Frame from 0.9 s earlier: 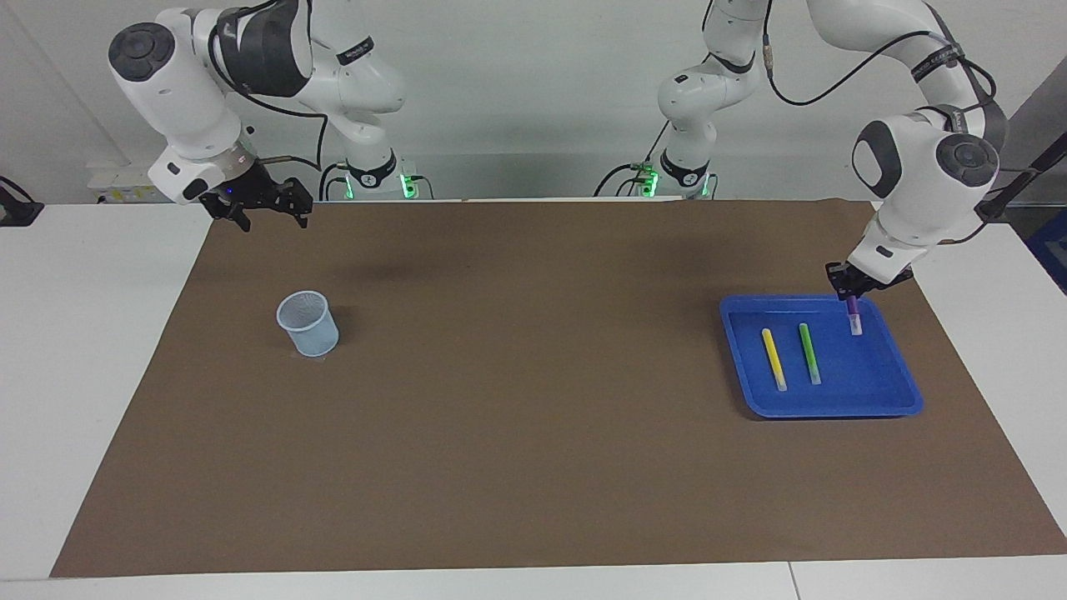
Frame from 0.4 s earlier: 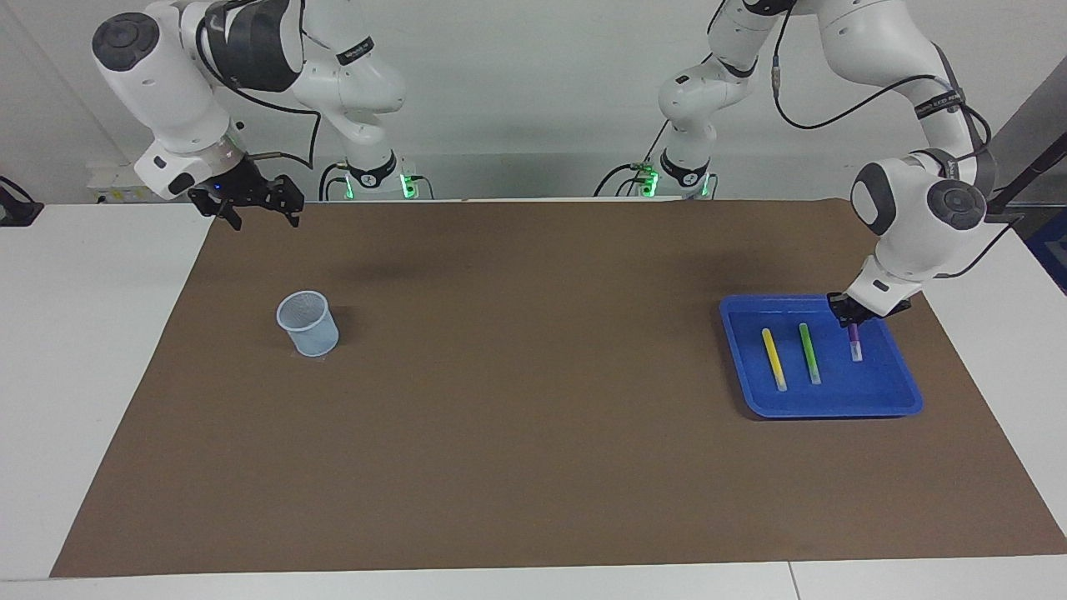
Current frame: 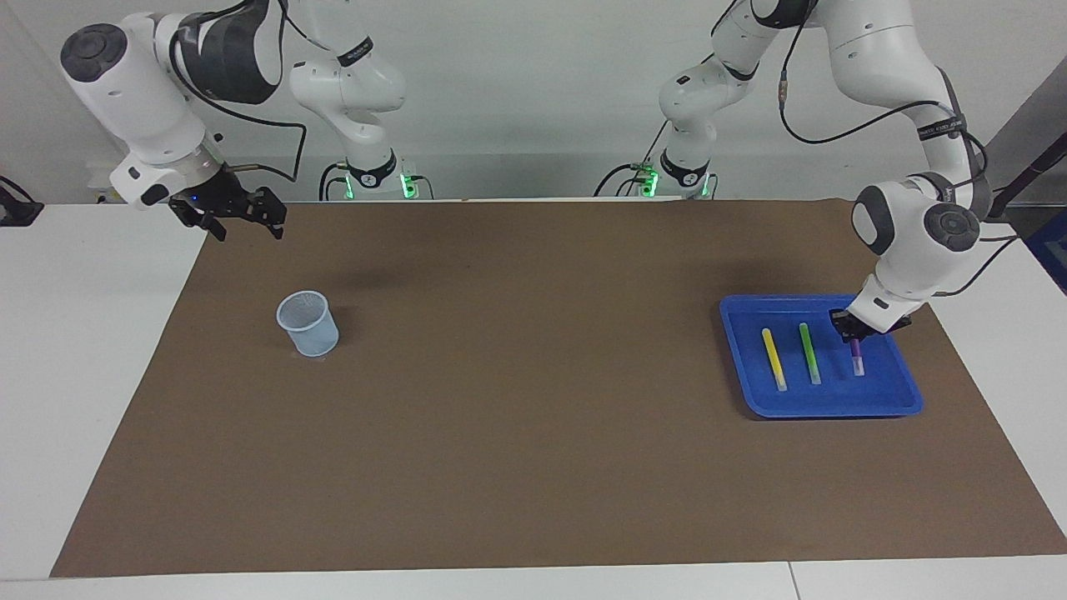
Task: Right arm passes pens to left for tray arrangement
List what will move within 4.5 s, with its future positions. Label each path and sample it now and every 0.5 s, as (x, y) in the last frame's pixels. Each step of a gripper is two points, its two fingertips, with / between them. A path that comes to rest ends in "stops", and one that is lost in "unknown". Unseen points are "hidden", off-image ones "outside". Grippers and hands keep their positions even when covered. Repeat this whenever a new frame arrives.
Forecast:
robot's left gripper: (848, 340)/(858, 339) (845, 353)/(855, 354) (836, 356)/(867, 357) (833, 352)/(882, 353) (837, 339)/(886, 339) (814, 319)/(865, 313) (790, 295)/(840, 287) (804, 246)/(857, 236) (821, 209)/(877, 203) (807, 211)/(861, 208)
robot's right gripper: (224, 237)/(277, 235) (204, 239)/(259, 235) (176, 231)/(235, 225) (148, 228)/(208, 222) (158, 221)/(221, 213) (206, 194)/(273, 188) (235, 216)/(299, 209) (245, 206)/(309, 198) (249, 205)/(312, 196) (228, 201)/(292, 196)

